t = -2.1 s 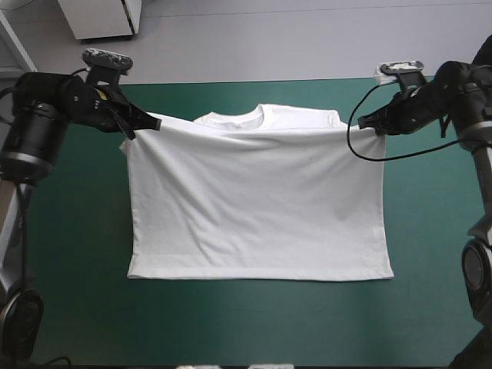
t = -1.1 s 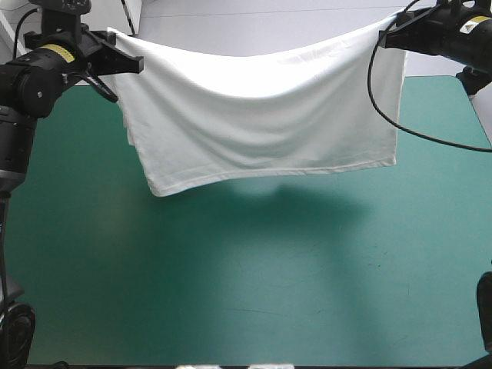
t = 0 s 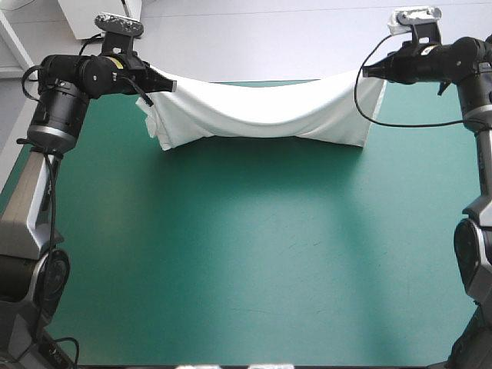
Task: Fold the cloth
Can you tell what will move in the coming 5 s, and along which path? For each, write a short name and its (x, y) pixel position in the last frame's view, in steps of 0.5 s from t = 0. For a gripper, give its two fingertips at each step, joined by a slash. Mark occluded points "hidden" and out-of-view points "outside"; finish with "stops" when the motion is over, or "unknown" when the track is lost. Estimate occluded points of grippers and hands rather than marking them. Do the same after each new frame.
white T-shirt: (261, 111) (265, 148) (261, 187) (260, 202) (260, 211) stops
left gripper: (161, 88)/(159, 92) (156, 152)/(153, 156) (149, 222)/(145, 224) (148, 249)/(138, 252) (149, 266)/(131, 271) (148, 237)/(133, 245) (147, 208)/(135, 219) (155, 198)/(145, 209) (168, 201)/(162, 208) (182, 204)/(178, 207) (184, 201)/(177, 205)
right gripper: (377, 76)/(379, 80) (384, 141)/(386, 145) (378, 218)/(380, 222) (375, 245)/(382, 252) (372, 261)/(385, 270) (371, 243)/(384, 253) (369, 224)/(383, 236) (368, 218)/(381, 231) stops

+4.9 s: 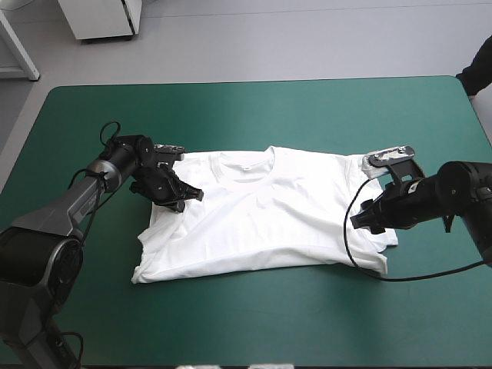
left gripper: (184, 206)/(181, 211) (182, 184)/(166, 185) (178, 183)/(159, 186) (179, 184)/(161, 187) (181, 185)/(162, 188) (175, 184)/(157, 189) (168, 182)/(149, 190) (165, 181)/(147, 190) (162, 181)/(142, 191) (146, 220)/(127, 229) (146, 252)/(129, 260)
right gripper: (364, 221)/(377, 233) (372, 217)/(386, 229) (369, 200)/(381, 212) (369, 204)/(378, 214) (370, 209)/(376, 216) (367, 202)/(371, 206) (360, 189)/(364, 192) (335, 198)/(338, 203) (325, 192)/(330, 201) (356, 207)/(368, 218) (378, 226)/(393, 239)

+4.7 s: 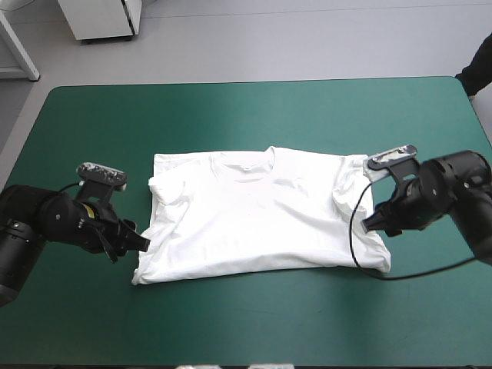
white T-shirt: (260, 213) (260, 214) (260, 214) (260, 214) (260, 214) (260, 214) (261, 213) (261, 211) (260, 185) (259, 175) (259, 175)
left gripper: (141, 245)/(123, 254) (149, 257)/(134, 264) (157, 268)/(144, 275) (161, 276)/(152, 282) (156, 274)/(150, 279) (153, 268)/(148, 272) (151, 260)/(147, 263) (150, 250)/(145, 253) (149, 208)/(145, 211) (162, 177)/(158, 181) (171, 172)/(166, 175)
right gripper: (377, 222)/(392, 235) (378, 229)/(394, 242) (380, 236)/(396, 248) (379, 243)/(395, 255) (370, 251)/(385, 262) (368, 255)/(379, 264) (369, 256)/(376, 262) (370, 255)/(373, 259) (366, 204)/(369, 207) (354, 164)/(357, 167) (348, 155)/(353, 159)

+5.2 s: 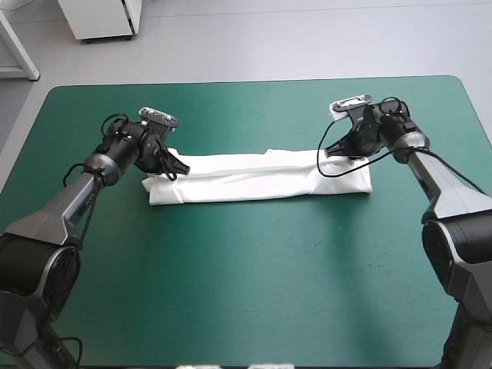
white T-shirt: (259, 175) (259, 175) (259, 175) (259, 175) (259, 175) (259, 175) (259, 175) (257, 175) (256, 173) (254, 167) (253, 162)
left gripper: (173, 172)/(168, 175) (172, 158)/(157, 163) (217, 165)/(208, 168) (246, 163)/(239, 166) (254, 179)/(249, 182) (256, 182)/(252, 185) (257, 183)/(252, 186) (256, 183)/(252, 186) (254, 183)/(250, 186) (249, 182)/(244, 185) (243, 181)/(239, 185)
right gripper: (347, 155)/(353, 159) (365, 132)/(378, 142) (410, 147)/(423, 159) (402, 151)/(414, 163) (383, 154)/(393, 167) (362, 157)/(364, 172) (353, 157)/(354, 171) (344, 160)/(346, 168) (338, 157)/(339, 162) (337, 143)/(338, 147) (336, 128)/(338, 132)

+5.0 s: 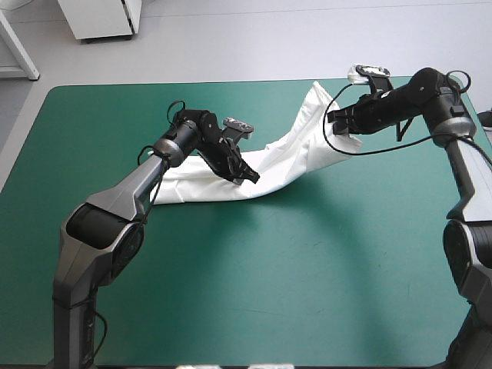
white T-shirt: (253, 161) (237, 161) (222, 168) (215, 171) (211, 174) (208, 176) (208, 176) (208, 176) (208, 176) (210, 176) (244, 171)
left gripper: (243, 181)/(238, 184) (197, 146)/(192, 148) (158, 128)/(153, 131) (140, 121)/(135, 124) (125, 115)/(121, 118) (112, 112)/(108, 115) (100, 121)/(96, 124) (95, 133)/(92, 136) (94, 134)/(90, 137) (91, 135)/(87, 138) (89, 136)/(86, 139)
right gripper: (336, 127)/(337, 131) (300, 126)/(301, 130) (244, 141)/(245, 146) (222, 153)/(224, 158) (207, 162)/(211, 169) (210, 156)/(217, 165) (260, 131)/(269, 139) (279, 137)/(286, 146) (263, 154)/(266, 163) (254, 168)/(254, 176) (289, 167)/(292, 172)

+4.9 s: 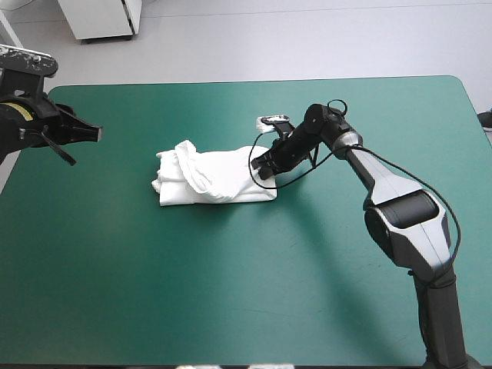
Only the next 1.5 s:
white T-shirt: (216, 177) (310, 159) (355, 169) (400, 179)
right gripper: (261, 172)/(264, 178) (356, 153)/(358, 159) (404, 172)/(406, 178) (452, 192)/(453, 197)

